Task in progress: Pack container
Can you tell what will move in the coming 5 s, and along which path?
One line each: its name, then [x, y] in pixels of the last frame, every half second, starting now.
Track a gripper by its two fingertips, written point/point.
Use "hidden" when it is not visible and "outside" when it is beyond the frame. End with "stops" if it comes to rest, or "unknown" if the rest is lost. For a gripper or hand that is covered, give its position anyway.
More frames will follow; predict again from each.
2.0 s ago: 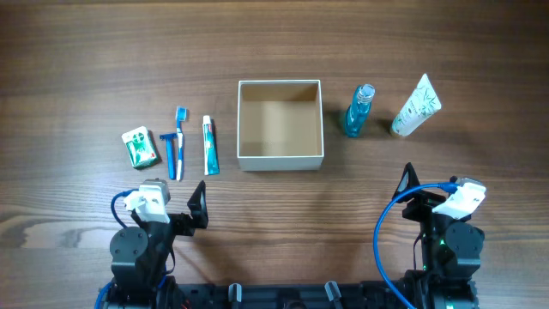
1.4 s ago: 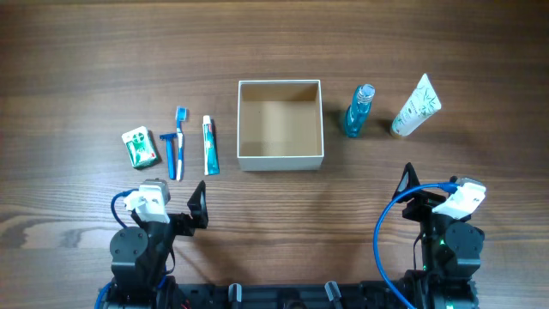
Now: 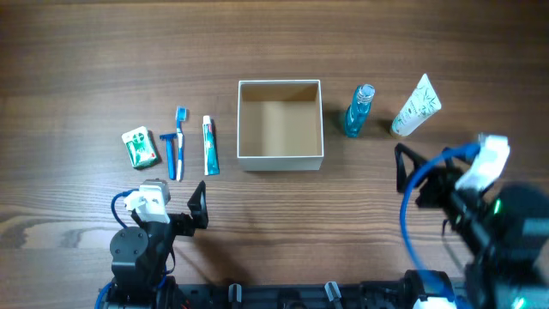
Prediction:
teal mouthwash bottle: [358, 112] [358, 112] [358, 112] [358, 112] [359, 110] [364, 107] [341, 93] [307, 106] [310, 102] [315, 98] [311, 103]
robot's right gripper: [400, 143]/[443, 147] [374, 76]/[421, 83] [341, 88]/[383, 93] [344, 93]/[376, 98] [354, 103]/[371, 106] [362, 104]/[372, 106] [348, 89]/[361, 90] [300, 103]/[313, 102] [307, 93]/[319, 93] [313, 89]/[327, 91] [305, 87]/[333, 90]

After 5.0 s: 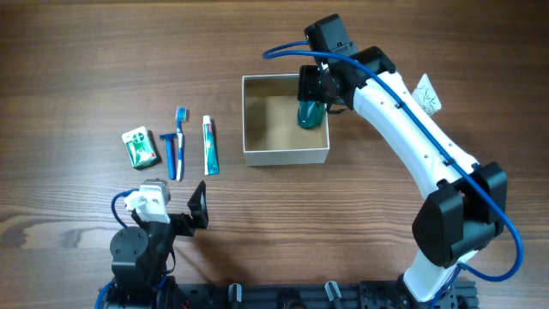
white leaf-patterned tube: [416, 108] [416, 108] [416, 108] [416, 108] [414, 110] [412, 106] [383, 114] [346, 115] [320, 121] [312, 125] [312, 125]
robot's right gripper: [305, 87]/[333, 90] [310, 78]/[352, 81] [412, 49]/[453, 60] [411, 85]/[442, 93] [413, 100]/[429, 104] [419, 103]/[421, 103] [397, 116]/[399, 117] [349, 118]/[351, 117] [326, 120]/[328, 119] [310, 121]/[338, 119] [343, 99]/[381, 99]

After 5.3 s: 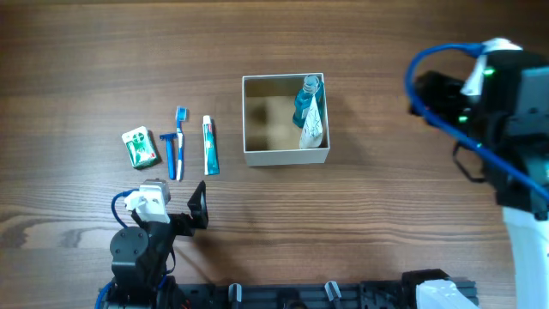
green and white soap pack: [140, 148] [140, 148] [140, 148] [140, 148] [140, 148] [140, 148] [139, 149] [138, 149] [186, 130] [268, 99] [271, 113]
robot's left gripper: [159, 181]/[202, 183] [159, 177]/[202, 180] [118, 152]/[167, 140] [95, 126]/[144, 106] [100, 152]/[139, 131] [120, 155]/[156, 137] [127, 159]/[156, 145] [134, 155]/[149, 147] [137, 111]/[154, 104] [258, 97]/[276, 99] [266, 118]/[289, 119]
robot's right gripper: [424, 82]/[472, 100] [439, 83]/[484, 109] [427, 88]/[471, 111] stops

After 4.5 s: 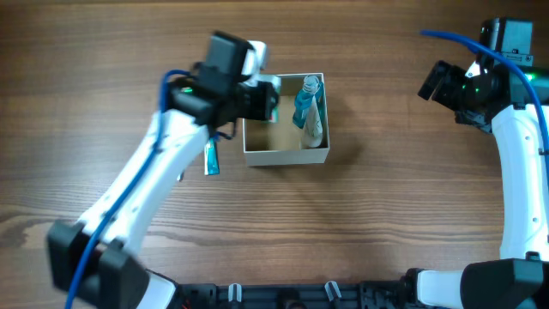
green and white soap pack: [268, 99] [271, 113] [275, 127] stops
blue disposable razor: hidden hidden [170, 154] [170, 154] [170, 154] [168, 156] [165, 149] [200, 114] [252, 121] [267, 132] [266, 132]
robot's left gripper: [258, 97]/[276, 99] [266, 118]/[289, 119] [240, 115]/[272, 113] [160, 120]/[199, 112] [147, 153]/[178, 143] [156, 158]/[178, 151] [166, 156]/[167, 156] [194, 98]/[195, 98] [268, 111]/[273, 111] [223, 106]/[252, 103] [163, 128]/[194, 120]

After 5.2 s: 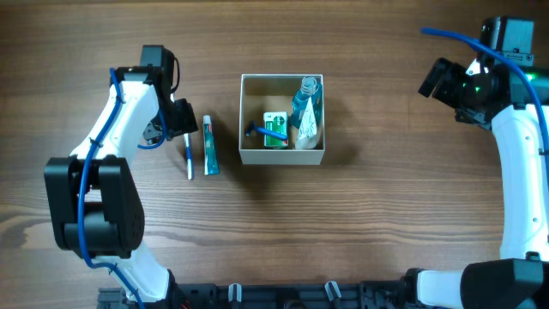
blue and white toothbrush: [187, 142] [187, 144] [186, 145] [212, 98] [270, 114] [269, 122] stops
small teal toothpaste tube: [210, 146] [210, 146] [210, 146] [210, 146] [210, 146] [210, 146] [210, 146] [210, 146] [212, 138] [231, 112] [262, 118]
robot's left gripper: [163, 138]/[190, 131] [178, 145]/[194, 141] [184, 150]/[185, 150] [217, 93]/[218, 93] [271, 111]/[271, 111] [247, 98]/[271, 97] [189, 128]/[216, 121] [202, 149]/[217, 146] [205, 150]/[211, 149] [238, 103]/[245, 102] [256, 113]/[268, 113]

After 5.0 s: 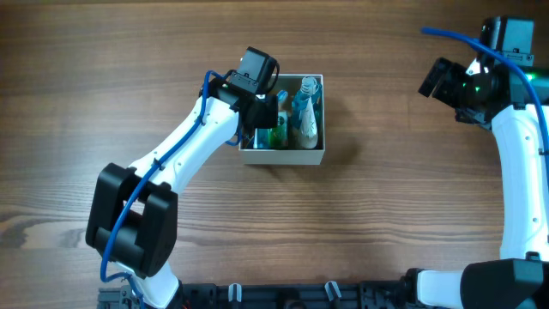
small teal toothpaste tube: [262, 118] [250, 120] stops
robot's left gripper: [256, 113]/[268, 113] [226, 97]/[272, 99] [158, 130]/[215, 130] [110, 162]/[172, 159] [119, 185]/[166, 171] [146, 198]/[186, 187] stops
robot's right gripper: [428, 84]/[471, 108] [428, 84]/[471, 108] [428, 84]/[471, 108] [428, 84]/[471, 108] [428, 84]/[471, 108] [428, 84]/[471, 108] [428, 84]/[471, 108] [428, 84]/[471, 108] [428, 84]/[471, 108] [462, 81]/[518, 103] [403, 134]/[460, 116]

